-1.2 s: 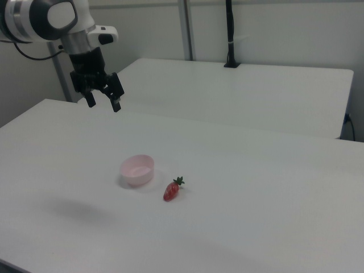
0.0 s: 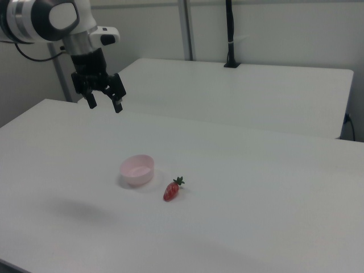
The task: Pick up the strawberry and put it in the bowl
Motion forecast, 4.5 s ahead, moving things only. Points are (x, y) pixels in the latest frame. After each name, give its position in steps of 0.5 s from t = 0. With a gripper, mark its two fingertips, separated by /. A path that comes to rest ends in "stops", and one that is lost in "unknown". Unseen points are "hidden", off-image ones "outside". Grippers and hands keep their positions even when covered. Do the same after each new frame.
red strawberry: (173, 189) (173, 189) (173, 189) (173, 189) (171, 188) (169, 186) (161, 180) (147, 170) (138, 163) (140, 169)
black two-finger gripper: (93, 107)/(119, 111) (123, 132)/(147, 140) (152, 157)/(174, 169) (164, 175)/(185, 188) (166, 181)/(183, 192) (165, 182)/(177, 190) (158, 178)/(167, 184) (145, 167)/(154, 173) (129, 151)/(140, 158) (109, 120)/(127, 131)

